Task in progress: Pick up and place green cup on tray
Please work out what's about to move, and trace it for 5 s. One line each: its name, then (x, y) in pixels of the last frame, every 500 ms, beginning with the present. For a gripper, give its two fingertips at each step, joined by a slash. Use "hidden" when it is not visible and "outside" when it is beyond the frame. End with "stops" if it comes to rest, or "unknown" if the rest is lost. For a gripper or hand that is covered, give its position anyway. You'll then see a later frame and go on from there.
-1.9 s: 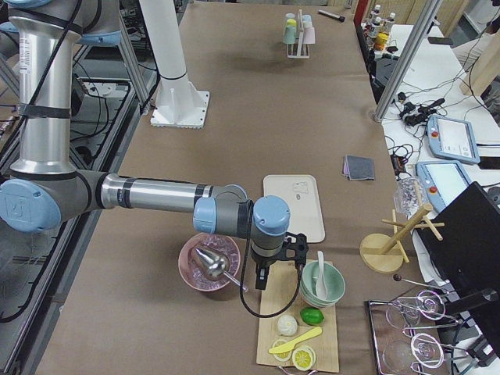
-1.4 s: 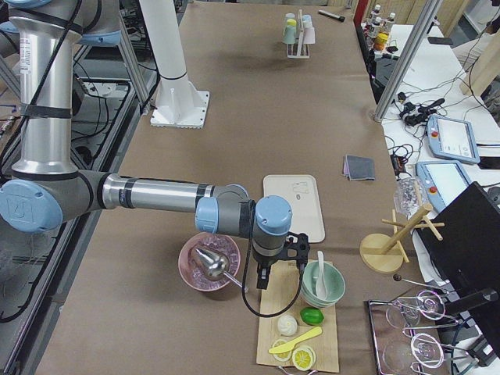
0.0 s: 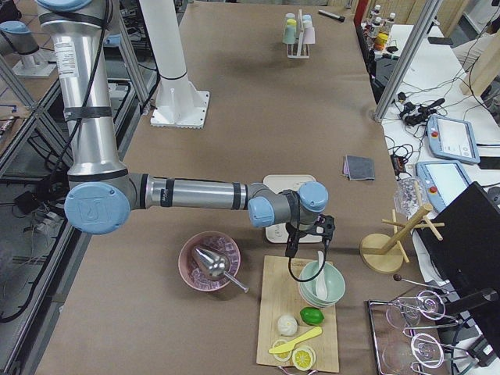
cream rectangular tray: (293, 208) (293, 208) (293, 208) (293, 208) (294, 208) (295, 209) (299, 201) (304, 185) (310, 169) (306, 135) (295, 113)
robot's left gripper: outside outside/(279, 6) (283, 16)/(272, 24) (288, 22)/(273, 29) (288, 24)/(275, 26) (279, 30)/(270, 28) (274, 30)/(268, 27) (274, 33)/(270, 27) (275, 38)/(271, 31) (278, 38)/(274, 31) (281, 40)/(276, 33)
robot's right gripper: (292, 231)/(288, 255) (288, 231)/(286, 253) (286, 233)/(285, 254) (286, 236)/(286, 249) (287, 238)/(287, 247) (286, 243)/(286, 245) (287, 241)/(287, 243) (293, 225)/(293, 226) (299, 196)/(299, 197) (299, 157)/(299, 158) (289, 130)/(289, 131)

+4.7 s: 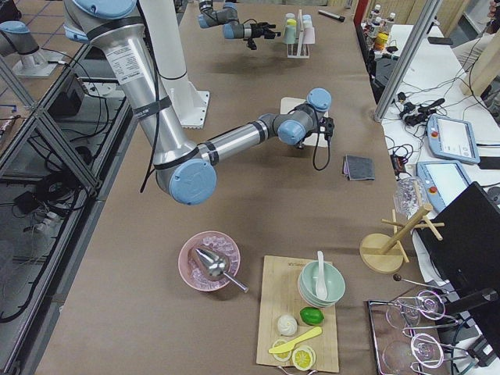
cream rectangular tray: (305, 122) (289, 108) (275, 95) (271, 98) (268, 100) (265, 103) stops
green cup: (290, 34) (290, 34) (290, 34) (290, 34) (290, 34) (291, 34) (291, 33) (291, 33) (292, 31) (291, 25) (290, 18)
robot's left gripper: (280, 37)/(275, 30) (282, 41)/(277, 34) (285, 40)/(279, 34) (287, 41)/(281, 35) (291, 42)/(284, 36) (293, 41)/(286, 35) (294, 41)/(287, 35) (296, 41)/(290, 36) (297, 40)/(292, 35) (297, 34)/(291, 30) (296, 28)/(291, 24)
robot's right gripper: (296, 145)/(296, 146) (282, 122)/(282, 122) (264, 114)/(264, 115) (258, 118)/(258, 119) (259, 119)/(259, 121) (274, 115)/(272, 129) (282, 138)/(282, 156) (284, 172)/(287, 193) (281, 206)/(281, 229) (276, 220)/(274, 245) (275, 227)/(271, 253)

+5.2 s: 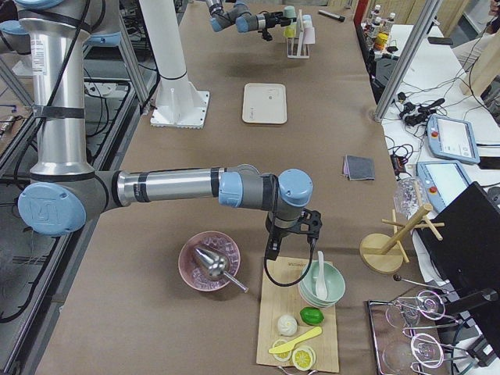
green cup: (290, 15) (288, 25) (286, 36) (284, 47) (281, 58) (279, 70) (277, 82) (275, 86) (272, 90) (270, 93) (269, 96)
robot's left gripper: (295, 23)/(291, 18) (294, 19)/(291, 17) (295, 30)/(291, 37) (292, 47)/(285, 57) (287, 64)/(278, 72) (290, 78)/(280, 85) (284, 90)/(274, 94) (278, 99)/(267, 101) (277, 101)/(267, 103) stops
robot's right gripper: (275, 229)/(270, 255) (271, 233)/(266, 259) (269, 235)/(263, 262) (268, 237)/(261, 263) (268, 237)/(261, 264) (268, 238)/(262, 264) stops

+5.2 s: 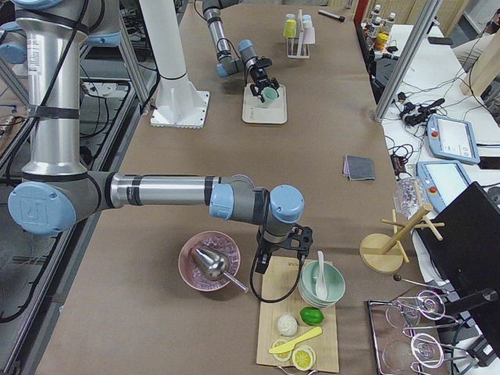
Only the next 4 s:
robot's left gripper: (277, 100)/(264, 105) (276, 98)/(263, 103) (268, 91)/(254, 95) (267, 73)/(252, 76) (295, 51)/(281, 58) (323, 22)/(314, 31) outside/(313, 5) outside/(292, 4) outside/(283, 4)

